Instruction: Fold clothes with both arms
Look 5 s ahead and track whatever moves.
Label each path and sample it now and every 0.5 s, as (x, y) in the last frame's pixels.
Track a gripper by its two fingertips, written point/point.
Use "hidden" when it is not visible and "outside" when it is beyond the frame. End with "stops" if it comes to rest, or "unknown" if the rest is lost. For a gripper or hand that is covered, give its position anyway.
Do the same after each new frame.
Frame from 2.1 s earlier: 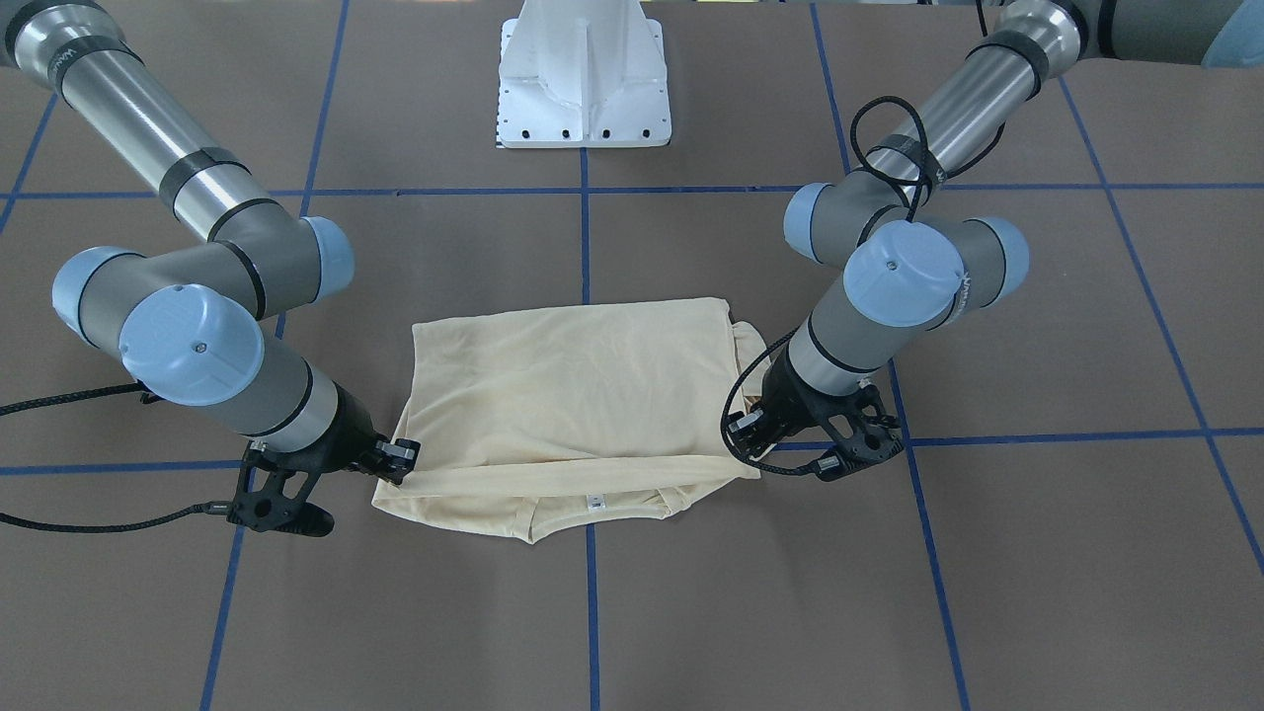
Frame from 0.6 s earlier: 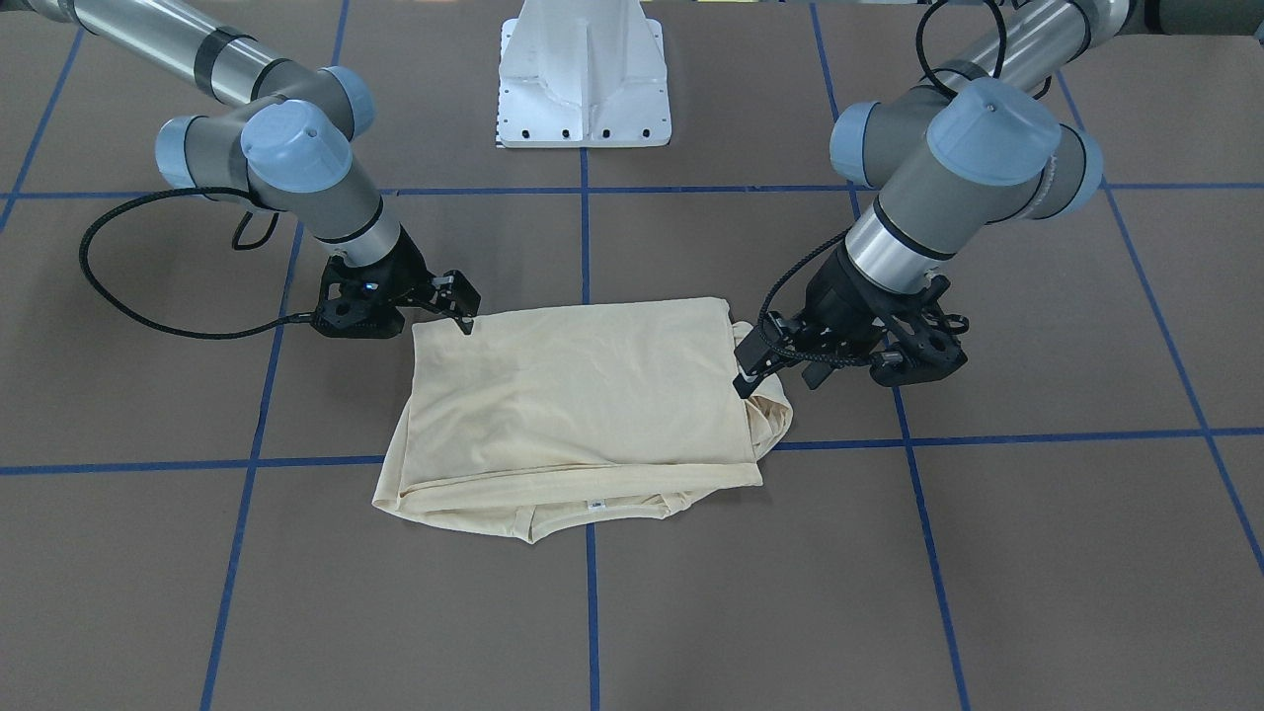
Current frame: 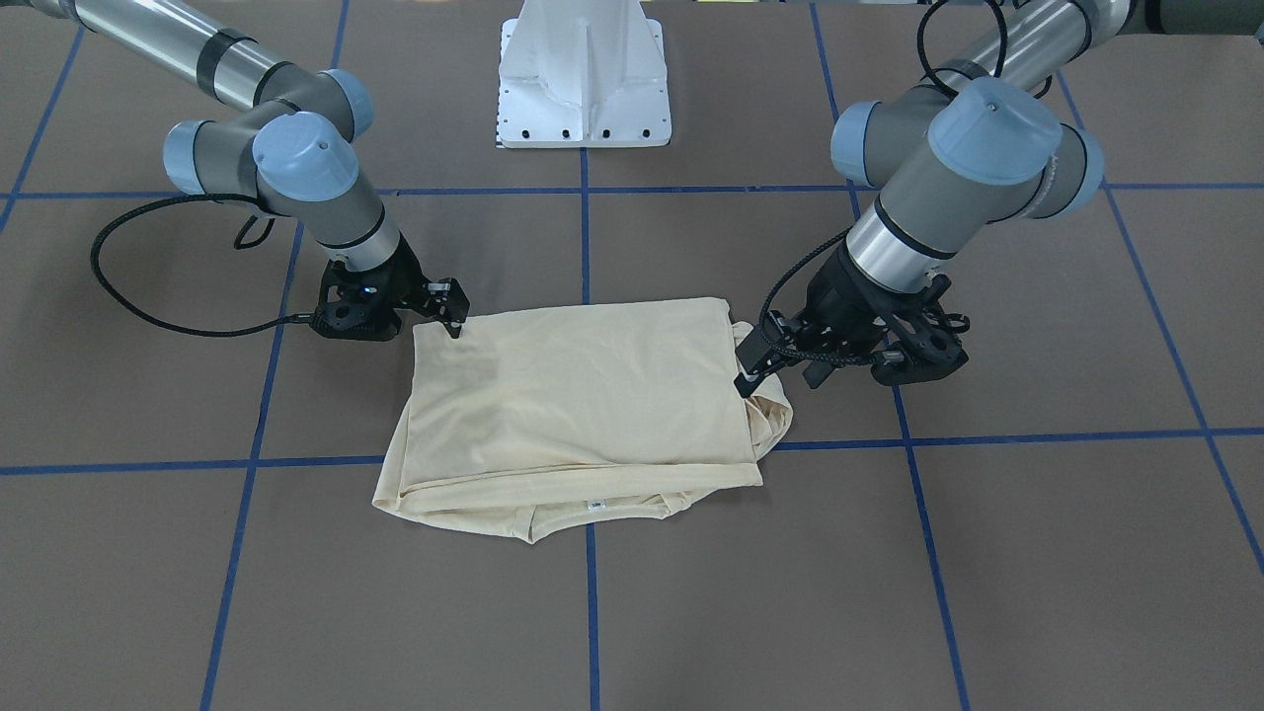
cream folded shirt: (579, 415) (579, 415) (577, 413) (509, 349) (489, 317) (475, 289) (461, 261) stops
robot's left gripper: (805, 385)/(741, 392) (811, 385)/(748, 393) (811, 384)/(749, 392) (811, 384)/(749, 392) (816, 383)/(754, 392) (821, 381)/(760, 390) (759, 330)/(699, 335) (664, 240)/(610, 247) (633, 210)/(583, 220) (630, 218)/(583, 229) (625, 225)/(585, 234)
robot's right gripper: (456, 333)/(400, 330) (441, 332)/(429, 332) (431, 321)/(429, 321) (385, 234)/(383, 234) (370, 150)/(368, 150) (393, 108)/(382, 106) (426, 174)/(373, 168) (420, 220)/(351, 222) (420, 229)/(349, 235) stops

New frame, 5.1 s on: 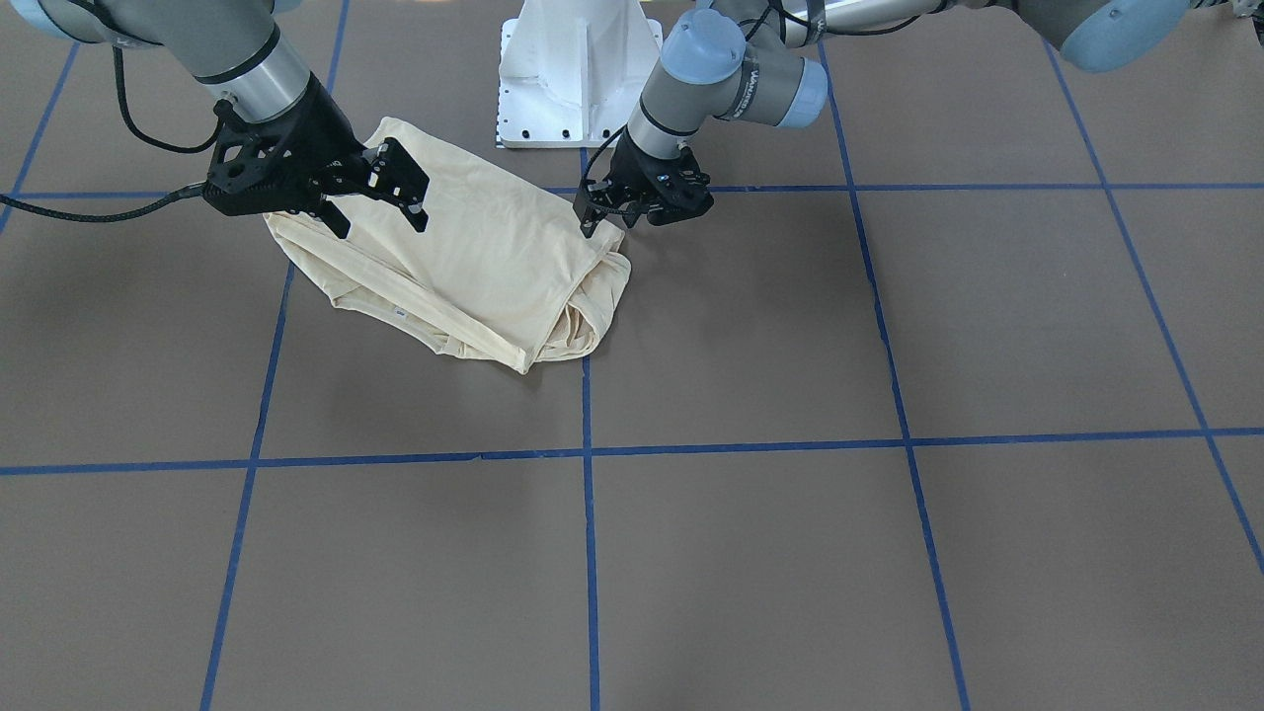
cream folded shirt: (458, 255) (458, 255) (460, 257) (463, 261) (466, 265) (490, 282) (525, 313) (542, 342) (558, 372) (571, 395) (571, 395)
robot's left gripper: (624, 226)/(585, 235) (624, 233)/(586, 241) (620, 234)/(586, 242) (608, 237)/(592, 240) (600, 245)/(599, 245) (626, 290)/(624, 291) (662, 360)/(661, 360) (656, 448)/(655, 448) (670, 489)/(669, 490) (685, 488)/(665, 493) (748, 420)/(685, 431)
robot's right gripper: (422, 228)/(351, 234) (423, 225)/(352, 232) (423, 224)/(352, 231) (423, 225)/(352, 231) (419, 226)/(347, 232) (417, 227)/(346, 233) (412, 230)/(341, 235) (409, 232)/(338, 237) (406, 237)/(334, 240) (410, 246)/(338, 249) (458, 260)/(386, 264)

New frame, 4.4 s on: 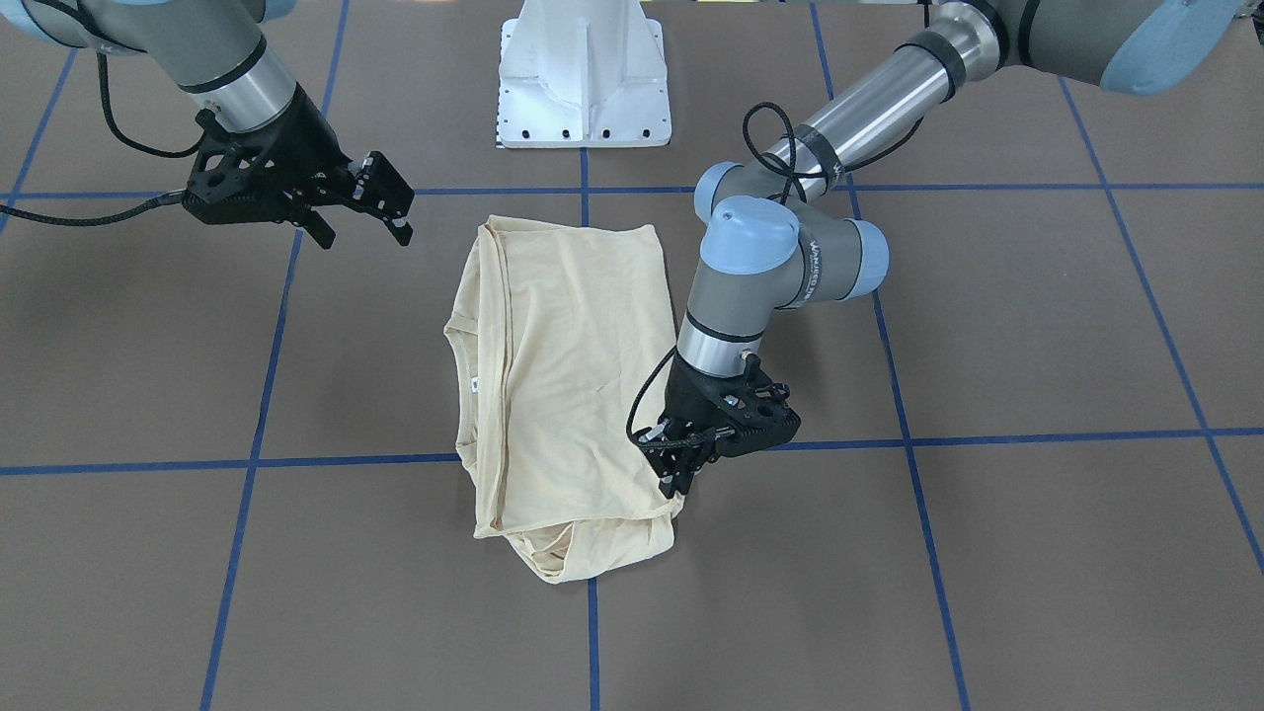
robot's left gripper: (675, 492)/(668, 494) (734, 438)/(675, 449) (785, 383)/(721, 390) (797, 361)/(733, 365) stops
robot's right gripper: (407, 241)/(335, 245) (443, 259)/(371, 263) (497, 259)/(428, 268) (509, 249)/(444, 258) (508, 247)/(445, 256) (502, 248)/(439, 256) (481, 254)/(418, 262) (449, 247)/(384, 254) (460, 258)/(392, 268) (499, 308)/(431, 323) (498, 342)/(431, 358)

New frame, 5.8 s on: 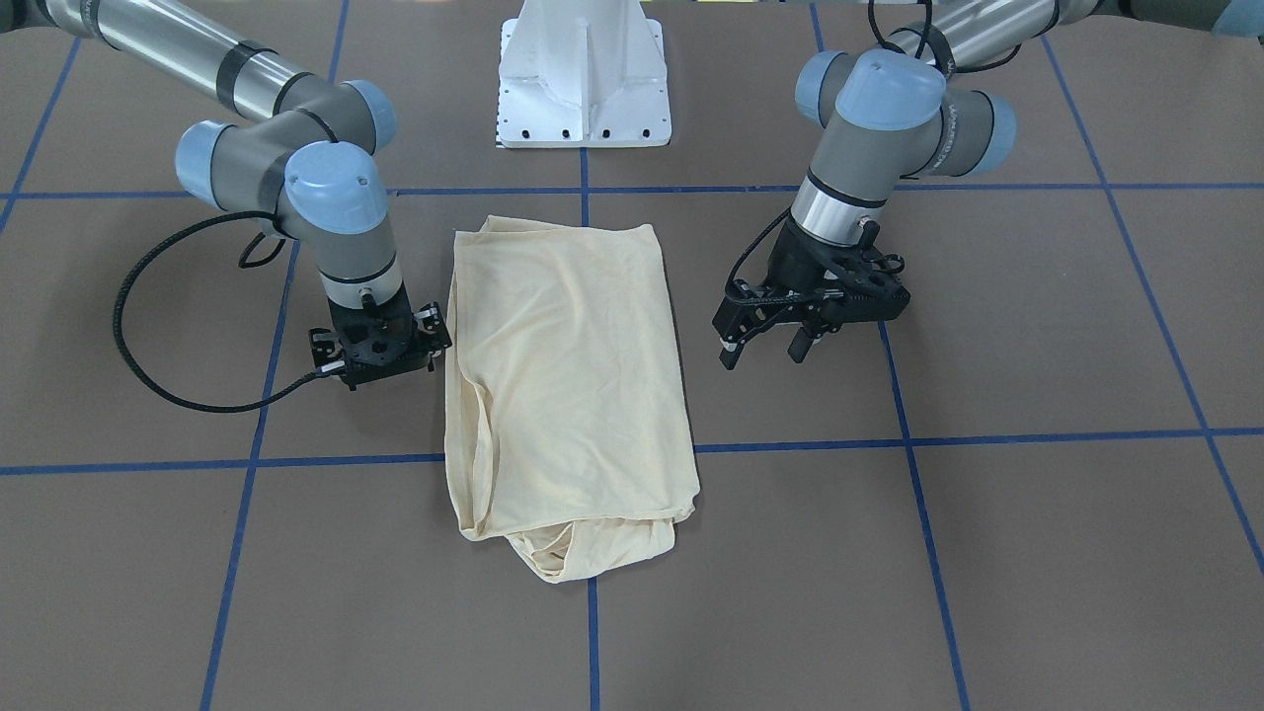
robot's left gripper: (791, 362)/(727, 367) (791, 362)/(727, 367) (790, 362)/(726, 366) (789, 361)/(725, 365) (790, 362)/(726, 366) (788, 362)/(725, 367) (785, 362)/(722, 366) (732, 314)/(674, 319) (649, 236)/(600, 242) (655, 223)/(609, 238) (672, 213)/(624, 233)
robot's right gripper: (429, 367)/(359, 385) (424, 378)/(352, 398) (479, 401)/(405, 423) (490, 417)/(418, 438) (492, 407)/(423, 428) (469, 407)/(400, 427) (423, 422)/(349, 444) (423, 381)/(348, 404) (426, 323)/(353, 335) (442, 298)/(371, 309) (445, 295)/(375, 306)

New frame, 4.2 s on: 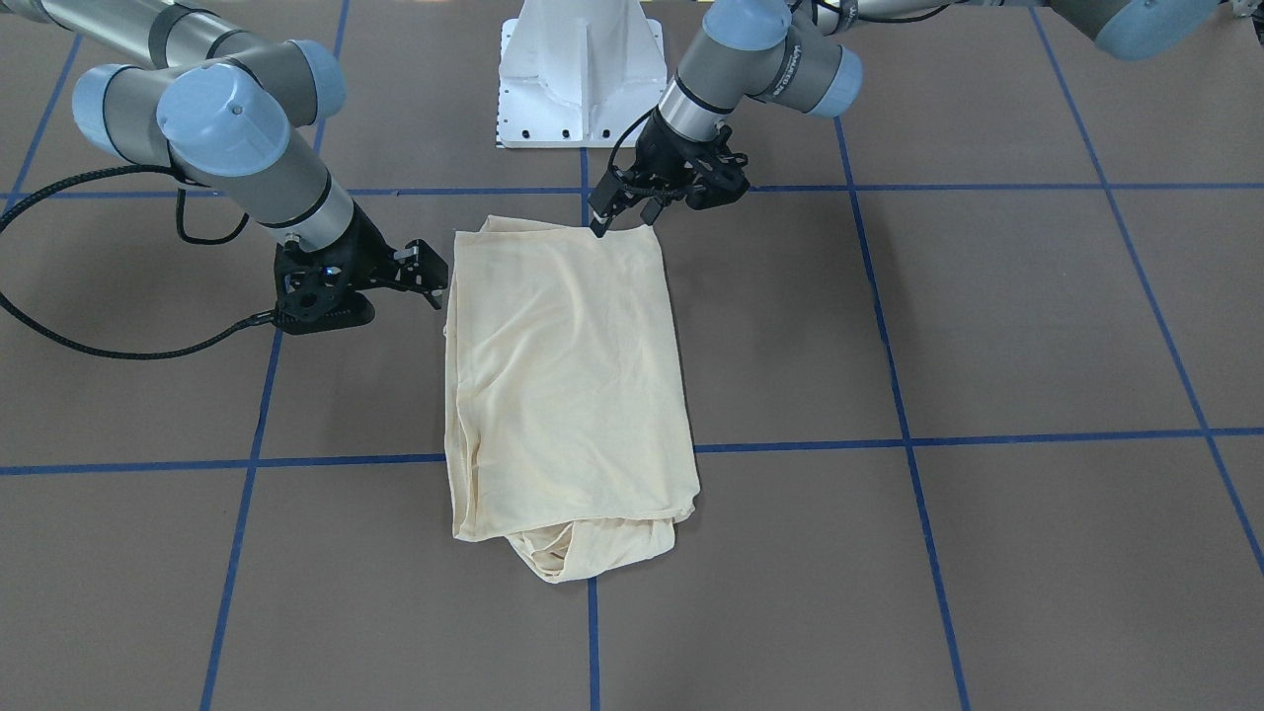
robot's left gripper: (643, 225)/(596, 235) (669, 218)/(622, 237) (668, 212)/(621, 231) (654, 220)/(622, 234) (657, 228)/(625, 241) (656, 230)/(628, 242) (649, 235)/(632, 242) (641, 243)/(640, 243) stops
robot's right gripper: (436, 305)/(365, 316) (444, 296)/(374, 307) (445, 295)/(375, 306) (444, 295)/(374, 306) (444, 295)/(374, 306) (444, 296)/(374, 306) (442, 296)/(373, 307) (441, 296)/(371, 306) (456, 279)/(387, 283) (494, 253)/(434, 237) (495, 250)/(441, 224)

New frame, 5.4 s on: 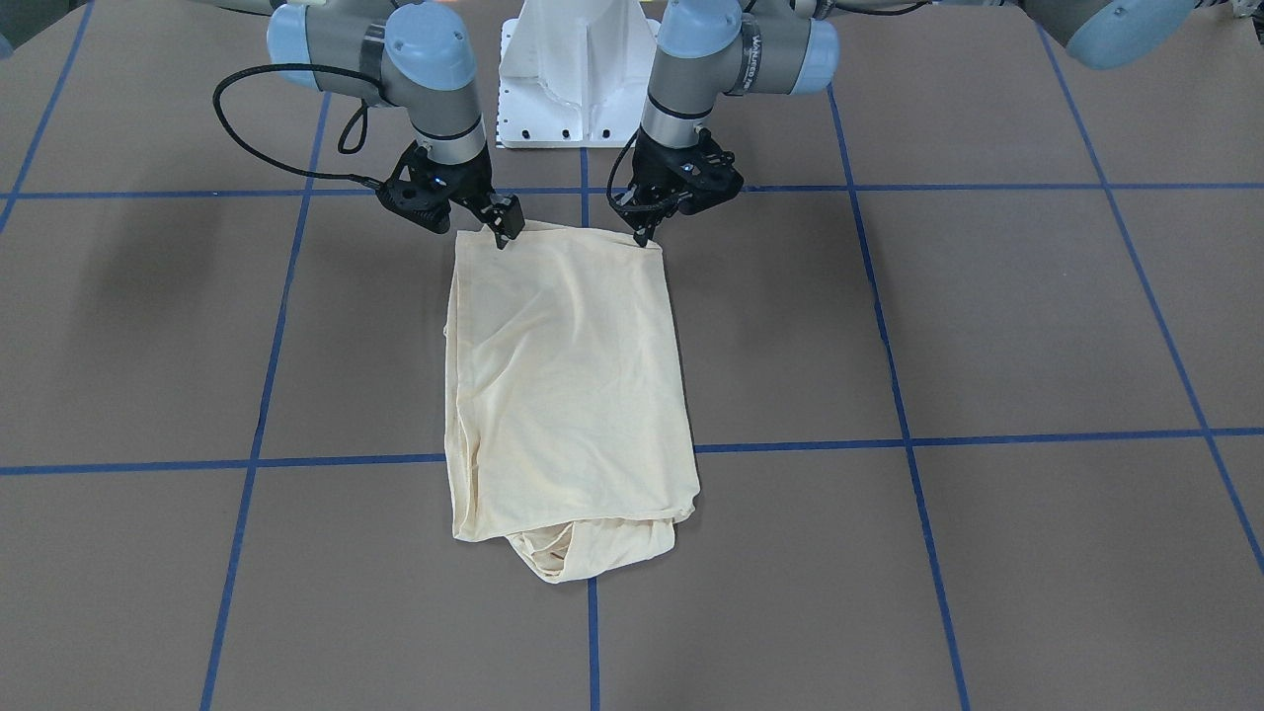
cream folded shirt: (567, 395) (567, 395) (567, 395) (566, 395) (565, 394) (564, 393) (562, 386) (560, 363) (558, 335) (559, 337) (564, 366)
robot's left gripper: (641, 245)/(640, 245) (641, 245)/(640, 245) (641, 245)/(640, 245) (641, 245)/(640, 245) (641, 245)/(640, 245) (641, 245)/(641, 246) (642, 239)/(641, 239) (627, 186)/(626, 186) (622, 152)/(622, 152) (645, 188)/(644, 188) (658, 287)/(657, 287)
robot's right gripper: (501, 245)/(447, 218) (506, 243)/(452, 218) (509, 246)/(456, 220) (516, 251)/(463, 225) (508, 250)/(475, 234) (493, 243)/(491, 242) (496, 232)/(494, 231) (498, 200)/(496, 199) (496, 168)/(493, 167) (479, 227)/(476, 226) (487, 322)/(485, 321)

